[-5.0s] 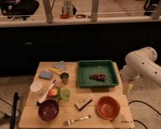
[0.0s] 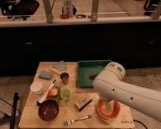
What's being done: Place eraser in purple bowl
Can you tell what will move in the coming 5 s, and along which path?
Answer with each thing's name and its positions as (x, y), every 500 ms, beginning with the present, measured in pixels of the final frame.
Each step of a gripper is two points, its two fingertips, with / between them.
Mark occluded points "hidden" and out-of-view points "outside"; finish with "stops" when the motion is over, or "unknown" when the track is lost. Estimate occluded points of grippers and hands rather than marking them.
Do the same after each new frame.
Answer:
robot's right gripper: (108, 108)/(97, 88) (106, 109)/(95, 89) (104, 110)/(92, 90) (103, 110)/(90, 91) (102, 111)/(89, 92) (101, 111)/(87, 93) (100, 112)/(86, 94) (98, 113)/(84, 96) (93, 109)/(84, 99) (86, 106)/(85, 104) (85, 109)/(79, 103)

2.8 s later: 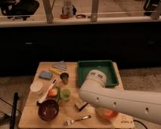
robot's right gripper: (100, 111)/(86, 94) (99, 112)/(85, 95) (95, 111)/(83, 97) (89, 107)/(85, 102) (85, 107)/(82, 104) (84, 111)/(72, 99) (84, 111)/(71, 97) (84, 110)/(72, 95) (86, 111)/(75, 97) (85, 106)/(80, 99) (84, 103)/(83, 102)

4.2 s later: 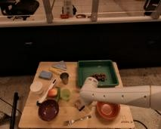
rectangular whiteboard eraser: (84, 103) (84, 104) (84, 104) (83, 102) (82, 101) (80, 100) (79, 99) (77, 99) (75, 99) (73, 99) (71, 100)
robot's right gripper: (86, 109)/(78, 98) (85, 105)/(82, 101) (84, 103)/(83, 102) (83, 100)/(82, 99) (81, 96)/(78, 94) (79, 96)/(78, 95) (78, 96)/(76, 95) (76, 96)/(75, 95) (75, 96)/(72, 94) (75, 98)/(68, 93) (71, 97)/(68, 95)

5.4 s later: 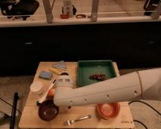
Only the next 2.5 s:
rectangular whiteboard eraser: (69, 100) (64, 101) (61, 99) (58, 100) (55, 101) (53, 102)
robot's right gripper: (68, 97)/(66, 96) (64, 97)/(63, 96) (60, 97)/(58, 96) (57, 98)/(55, 97) (54, 100)/(52, 99) (51, 101)/(49, 101)

